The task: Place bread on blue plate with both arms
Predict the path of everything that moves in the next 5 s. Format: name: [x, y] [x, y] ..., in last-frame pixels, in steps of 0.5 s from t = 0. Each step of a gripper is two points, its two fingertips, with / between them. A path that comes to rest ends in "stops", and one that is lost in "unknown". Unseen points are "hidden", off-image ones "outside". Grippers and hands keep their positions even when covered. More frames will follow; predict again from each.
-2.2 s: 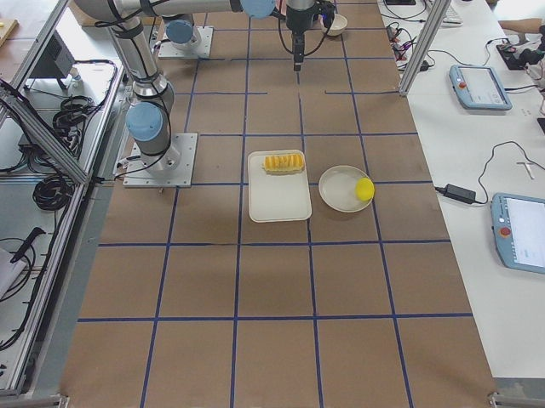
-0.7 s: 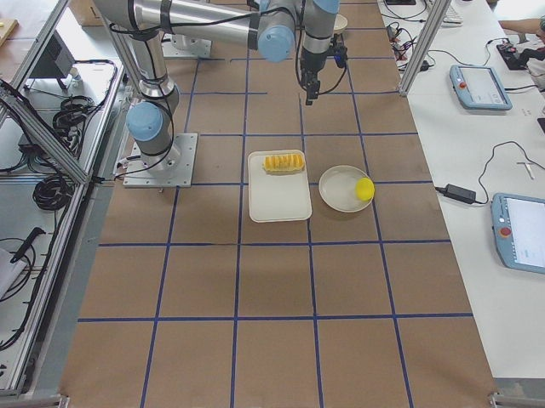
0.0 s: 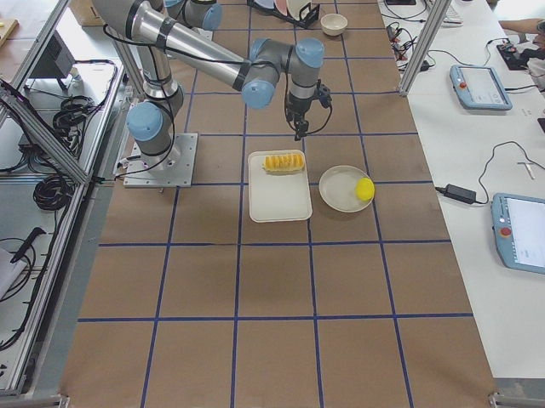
robot's left gripper: outside outside outside outside outside outside outside outside outside outside [281, 31]/[281, 31]
robot's right gripper: [290, 121]/[298, 139] [284, 139]/[290, 157] [285, 150]/[290, 168] [287, 153]/[287, 172] [284, 153]/[283, 171] [286, 155]/[284, 173] [288, 153]/[286, 170] [288, 151]/[287, 167] [288, 152]/[287, 169] [286, 157]/[286, 169] [286, 162]/[286, 166]

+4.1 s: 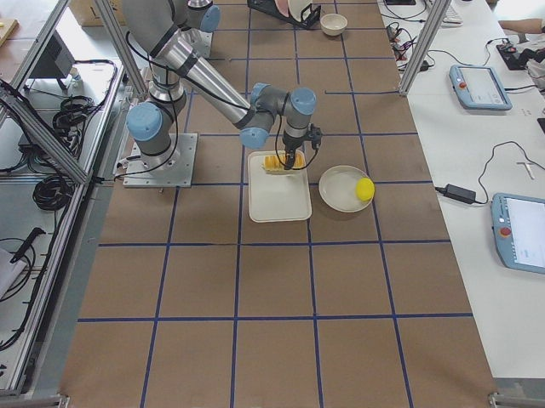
yellow ridged bread loaf: [284, 162] [286, 160] [288, 157] [290, 150] [293, 132] [295, 114] [289, 87] [295, 81] [302, 76] stops
blue plate: hidden hidden hidden [299, 69] [298, 75] [297, 81] stops
robot's left gripper: outside [273, 8]/[273, 8] [286, 39]/[286, 40] [298, 58]/[298, 58] [296, 55]/[301, 58] [295, 40]/[295, 47] [286, 15]/[285, 24] outside outside stops
robot's right gripper: [287, 152]/[287, 170] [285, 159]/[285, 168] [288, 161]/[288, 164] [294, 154]/[295, 158] [302, 134]/[302, 136] [296, 104]/[297, 106] [292, 85]/[293, 88] [299, 78]/[299, 80] [306, 76]/[306, 77] [309, 77]/[310, 79] [307, 79]/[308, 83]

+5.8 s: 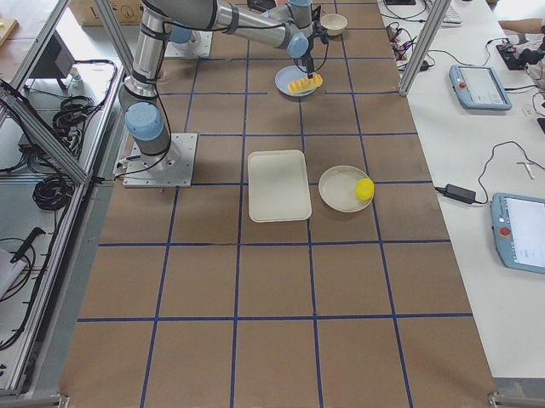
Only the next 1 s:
robot's right gripper: [305, 68]/[310, 79] [322, 53]/[327, 66] [310, 52]/[313, 67]

